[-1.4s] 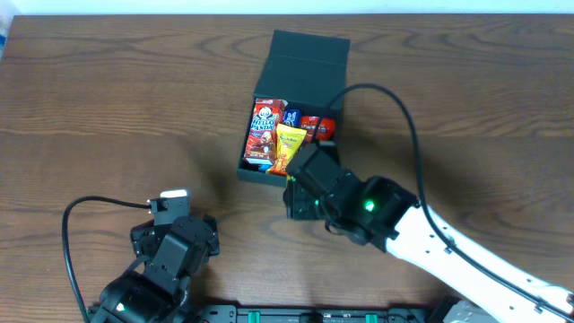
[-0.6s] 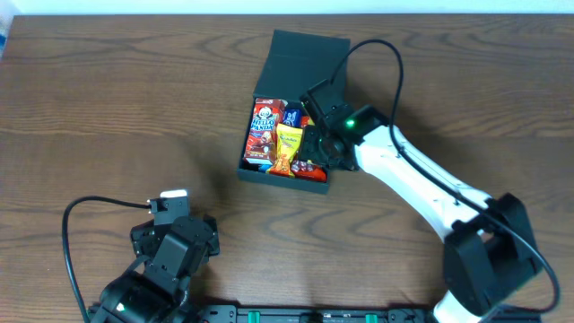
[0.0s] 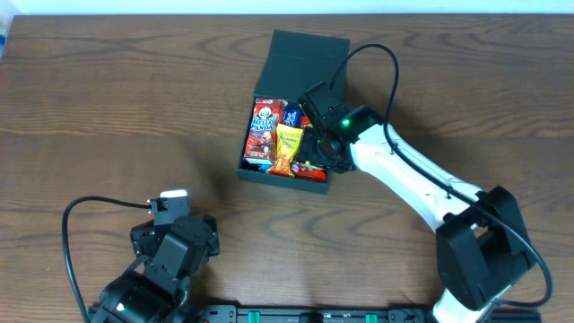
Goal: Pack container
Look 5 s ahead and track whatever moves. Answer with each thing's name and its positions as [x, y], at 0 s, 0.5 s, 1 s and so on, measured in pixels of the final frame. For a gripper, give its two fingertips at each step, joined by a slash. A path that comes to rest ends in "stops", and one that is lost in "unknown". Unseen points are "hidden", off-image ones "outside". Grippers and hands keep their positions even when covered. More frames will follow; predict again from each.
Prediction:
left gripper: [145, 225]/[210, 218] [145, 225]/[210, 218] [145, 225]/[210, 218] [145, 225]/[210, 218] [145, 225]/[210, 218] [162, 210]/[229, 206] [205, 126]/[209, 136] [238, 66]/[203, 86] [255, 67]/[233, 86] [280, 68]/[260, 84] [295, 67]/[283, 75]
right gripper: [305, 144]/[330, 151] [310, 141]/[351, 150] [315, 139]/[372, 149] [326, 164]/[390, 165] [329, 172]/[393, 170] [328, 172]/[392, 170] [329, 172]/[392, 170] [329, 171]/[392, 169] stops

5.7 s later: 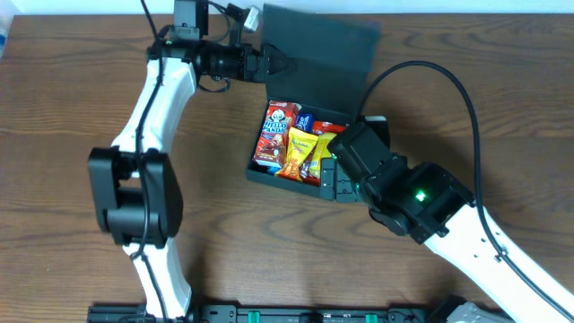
dark green hinged box: [310, 106] [305, 135] [300, 153] [299, 153] [299, 153] [299, 153] [300, 155] [301, 156] [301, 156] [304, 152] [306, 149]
left gripper: [292, 62]/[289, 66] [288, 88]/[285, 92] [270, 124]/[267, 127] [244, 170]/[197, 170] [229, 191]/[227, 195] [215, 212]/[257, 219] [221, 202]/[263, 210] [232, 187]/[268, 196] [242, 174]/[276, 185] [246, 170]/[279, 182] [245, 169]/[278, 181]
right gripper: [324, 162]/[388, 161] [318, 157]/[386, 156] [311, 170]/[382, 161] [309, 149]/[366, 147] [307, 150]/[358, 148] [304, 151]/[350, 149] stops

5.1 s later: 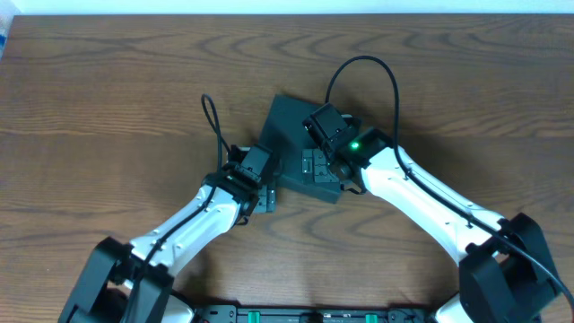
left gripper: [245, 169]/[278, 181] [214, 150]/[260, 154] [188, 135]/[234, 131] [198, 138]/[240, 134] [210, 149]/[250, 147] [221, 151]/[260, 149] [213, 143]/[256, 139] [206, 135]/[252, 129] [161, 156]/[234, 153] [148, 201]/[223, 199] [148, 202]/[223, 200]
right gripper: [305, 153]/[349, 152] [326, 151]/[377, 152] [354, 134]/[400, 141] [363, 125]/[405, 135] [360, 118]/[400, 128] [361, 117]/[401, 127] [369, 113]/[413, 125] [377, 109]/[425, 123] [373, 171]/[459, 167] [408, 217]/[498, 210] [406, 217]/[496, 209]

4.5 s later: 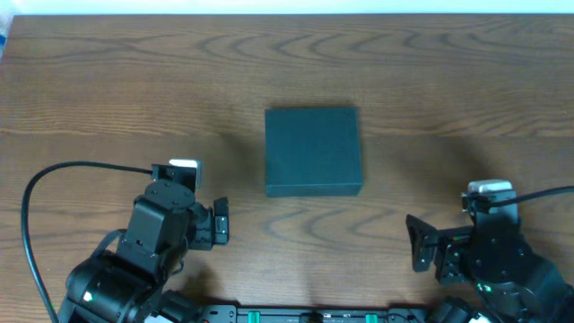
left gripper: [148, 201]/[223, 199] [148, 202]/[223, 200] [148, 203]/[223, 201] [148, 203]/[223, 201] [148, 203]/[223, 201] [148, 203]/[223, 201] [149, 210]/[220, 209] [151, 227]/[212, 226] [153, 235]/[209, 233] stops
right gripper: [408, 217]/[498, 210] [406, 217]/[496, 209] [405, 214]/[493, 206] [415, 230]/[490, 229] [412, 237]/[478, 237] [408, 240]/[466, 239] stops

